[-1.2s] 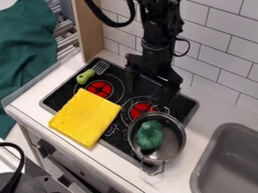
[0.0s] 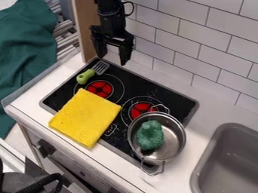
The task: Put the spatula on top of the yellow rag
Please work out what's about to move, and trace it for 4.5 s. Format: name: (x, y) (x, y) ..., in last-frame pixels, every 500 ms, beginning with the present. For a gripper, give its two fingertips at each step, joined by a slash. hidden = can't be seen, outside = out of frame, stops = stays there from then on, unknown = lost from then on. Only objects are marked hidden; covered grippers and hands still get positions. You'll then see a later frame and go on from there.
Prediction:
green-handled spatula: (93, 72) (93, 72) (93, 72) (92, 73) (84, 81) (76, 90) (73, 99) (79, 107) (84, 112) (87, 115)
black robot gripper: (101, 57)/(123, 65) (80, 61)/(101, 70) (74, 73)/(92, 79) (77, 79)/(89, 83) (70, 88)/(82, 93) (60, 100)/(73, 104) (57, 109)/(70, 114) (64, 116)/(77, 121) (66, 115)/(85, 122) (67, 114)/(92, 123)

